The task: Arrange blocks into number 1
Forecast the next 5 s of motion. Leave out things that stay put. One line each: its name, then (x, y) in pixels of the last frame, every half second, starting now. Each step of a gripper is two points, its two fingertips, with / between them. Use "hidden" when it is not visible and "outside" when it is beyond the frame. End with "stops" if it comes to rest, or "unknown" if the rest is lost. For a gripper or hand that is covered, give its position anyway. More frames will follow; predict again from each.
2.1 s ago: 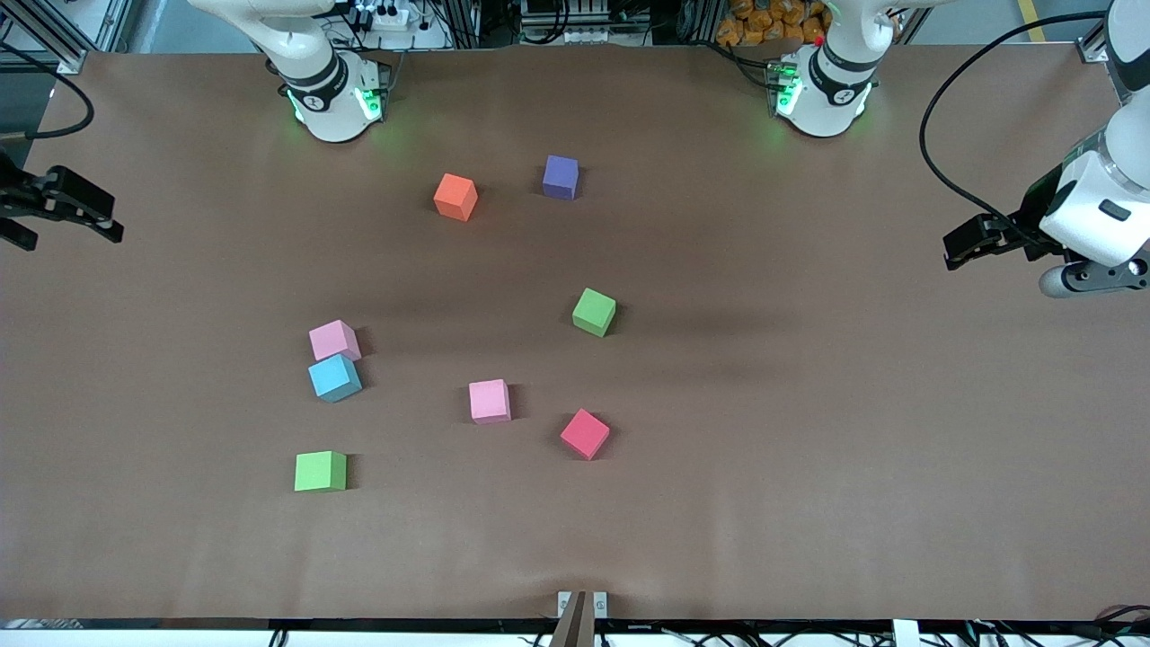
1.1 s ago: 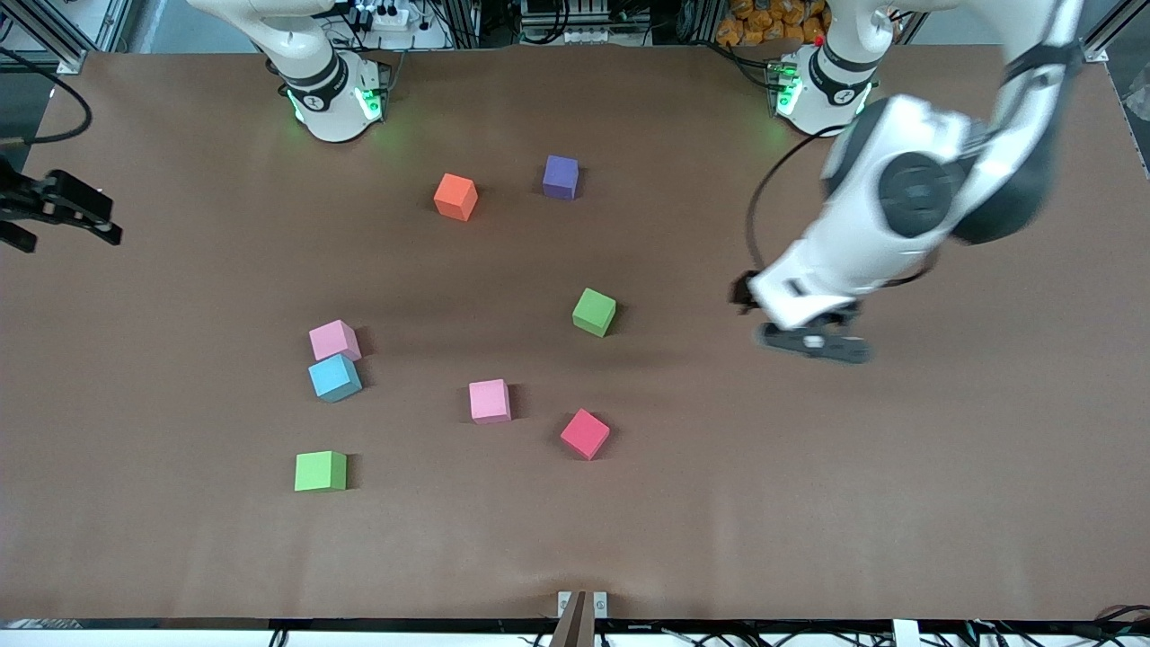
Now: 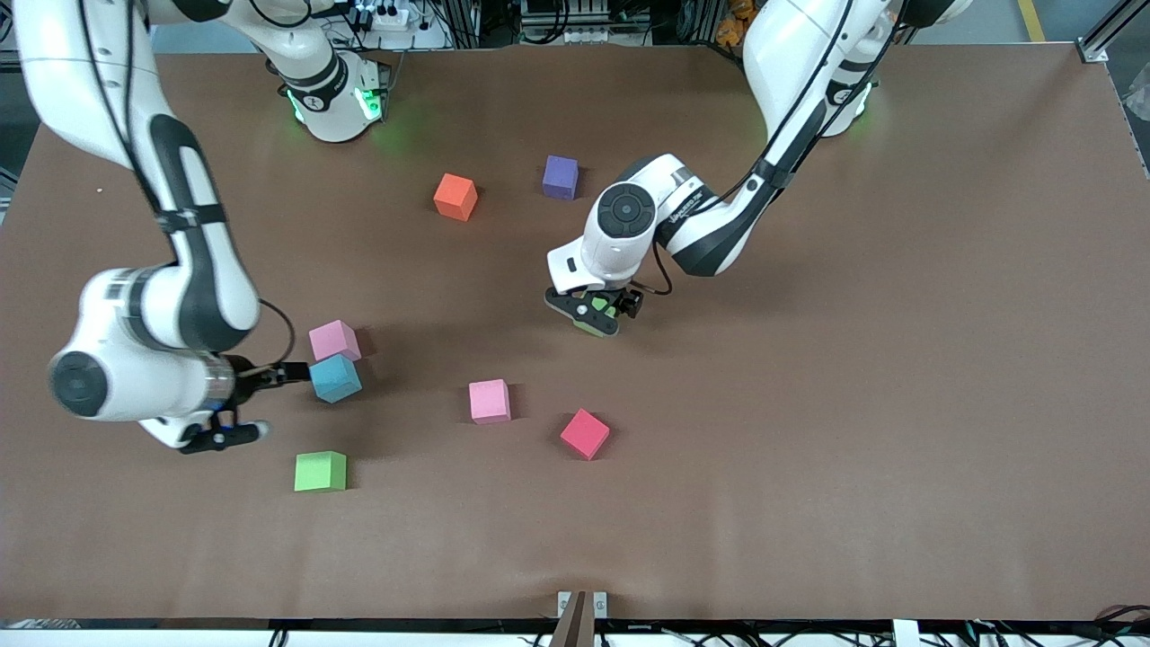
green block: (595, 313) (595, 313) (595, 313) (589, 296) (575, 268) (564, 244) (561, 233) (559, 224) stops
light blue block: (334, 377) (336, 378) (338, 379) (338, 379) (335, 379) (325, 384) (353, 380) (387, 374) (423, 353) (459, 327) (495, 300)
robot's left gripper: (572, 288)/(614, 310) (572, 293)/(612, 317) (578, 303)/(608, 319) (571, 296)/(600, 301) (553, 265)/(582, 266) (547, 242)/(575, 243) (544, 230)/(572, 232) (541, 219)/(568, 222) (541, 213)/(569, 216) (534, 214)/(578, 217) (557, 245)/(607, 241)
robot's right gripper: (259, 384)/(307, 375) (296, 400)/(343, 379) (315, 395)/(358, 371) (316, 390)/(358, 367) (314, 387)/(352, 367) (306, 390)/(331, 372) (333, 389)/(362, 371) (374, 373)/(404, 361) (394, 357)/(424, 347) (422, 325)/(452, 315) (471, 291)/(502, 282)

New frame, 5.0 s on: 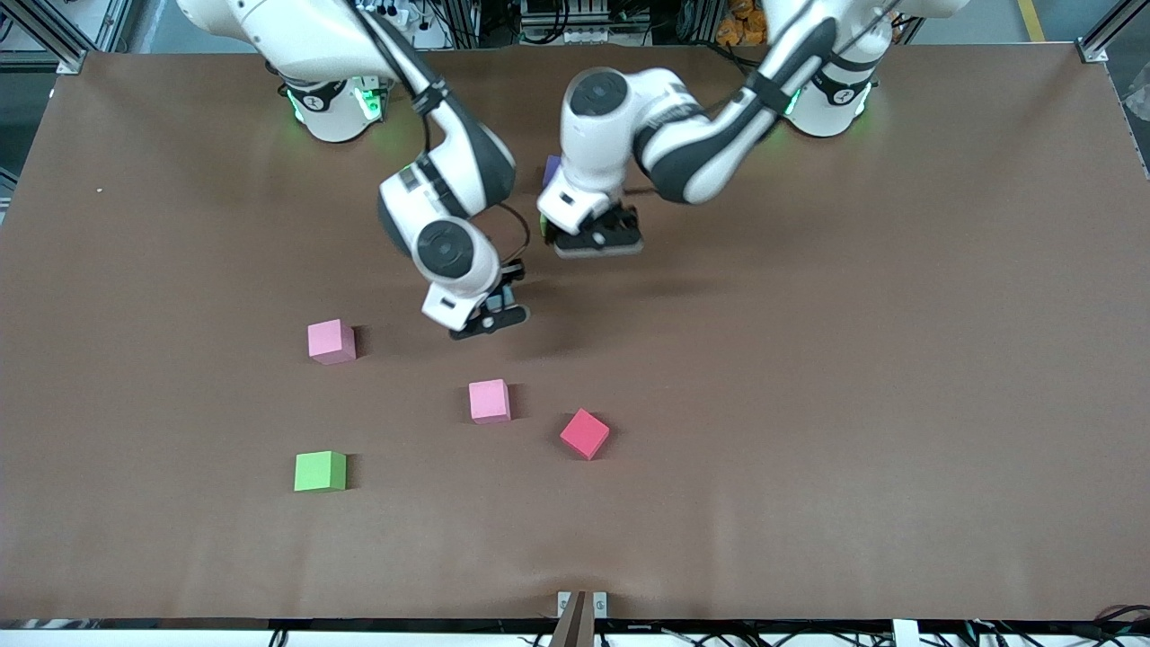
light blue block: (498, 298) (529, 284) (547, 270) (555, 258) (559, 250) (557, 244) stops
red block: (586, 433) (586, 433) (586, 433) (586, 433) (586, 433) (586, 433) (587, 435) (589, 438) (580, 424) (584, 387) (584, 361)
robot's left gripper: (561, 249)/(611, 246) (639, 336)/(693, 345) (615, 395)/(666, 411) (585, 422)/(635, 441) (563, 426)/(611, 446) (561, 425)/(607, 447) (564, 425)/(609, 447) (569, 431)/(607, 449) (563, 430)/(593, 441) (567, 384)/(599, 391) (566, 359)/(597, 360)
robot's right gripper: (475, 289)/(505, 281) (513, 277)/(543, 273) (528, 260)/(557, 258) (535, 247)/(563, 246) (544, 238)/(572, 237) (539, 233)/(582, 240) (486, 286)/(530, 294) (336, 358)/(382, 357) (285, 373)/(334, 365) (291, 366)/(338, 358) (298, 366)/(344, 356)

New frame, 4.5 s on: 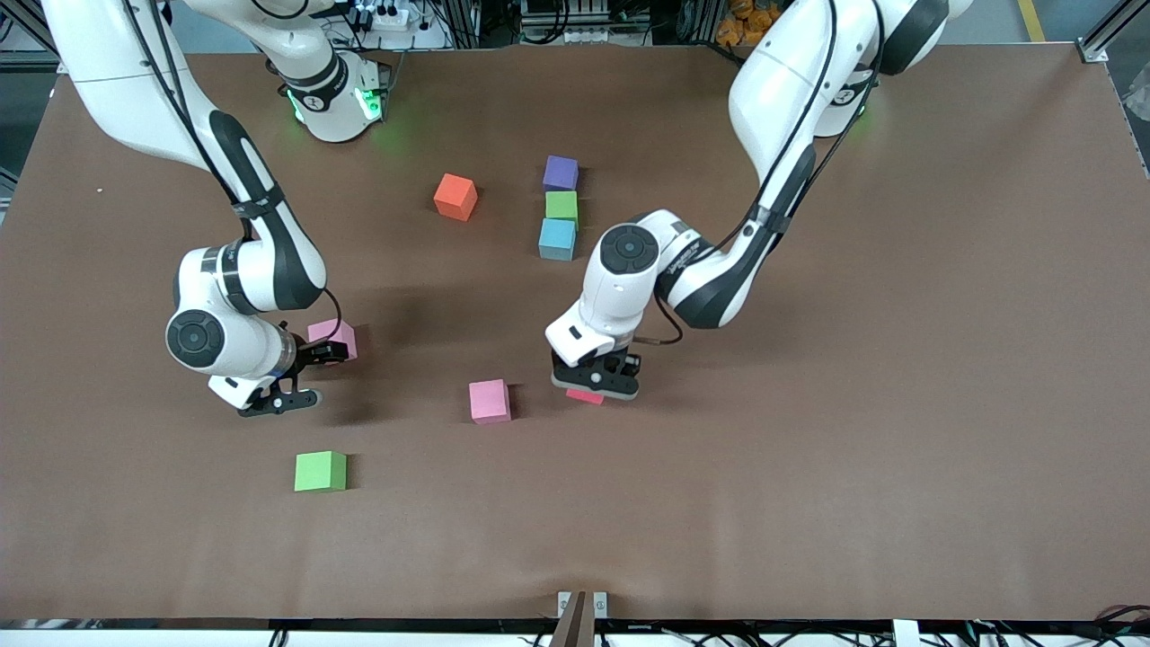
red block: (586, 383) (584, 359) (559, 334) (562, 309) (558, 298) (551, 292) (550, 290) (553, 279) hidden (553, 277) (553, 277)
pink block: (331, 341) (331, 341) (331, 342) (334, 343) (340, 342) (366, 348) (378, 350) (386, 347) (424, 332) (479, 319) (518, 319)
robot's left gripper: (569, 381)/(600, 387) (565, 358)/(596, 358) (539, 333)/(569, 328) (532, 308)/(561, 305) (537, 297)/(567, 298) (533, 290)/(562, 291) (533, 289)/(562, 290) (527, 287)/(569, 287) (517, 287)/(564, 284) (590, 309)/(644, 295) (707, 347)/(767, 336)
robot's right gripper: (292, 366)/(339, 357) (298, 366)/(344, 356) (305, 364)/(350, 353) (309, 354)/(353, 343) (323, 345)/(350, 339) (356, 350)/(383, 344) (367, 351)/(395, 347) (370, 349)/(398, 345) (406, 334)/(434, 330) (465, 316)/(494, 314) (511, 315)/(540, 315)

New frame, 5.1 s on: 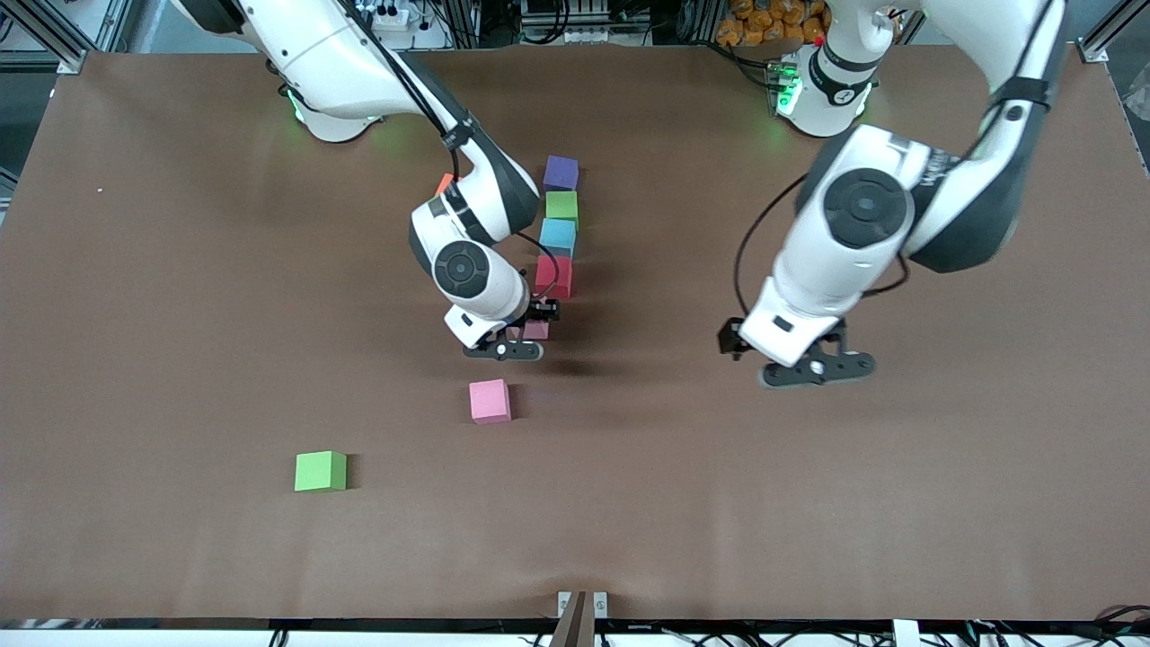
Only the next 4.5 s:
robot's left gripper: (734, 355)/(796, 348) (779, 351)/(842, 347) (875, 336)/(943, 330) (927, 315)/(995, 307) (928, 298)/(999, 290) (923, 282)/(995, 274) (927, 279)/(999, 271) (928, 279)/(1000, 271) (935, 273)/(1007, 264) (931, 255)/(1002, 242)
robot's right gripper: (517, 316)/(546, 317) (530, 319)/(558, 319) (534, 308)/(568, 311) (504, 323)/(550, 328) (368, 351)/(419, 348) (237, 362)/(288, 351) (225, 309)/(277, 300) (184, 274)/(246, 267) (104, 203)/(179, 194) (103, 201)/(178, 192)

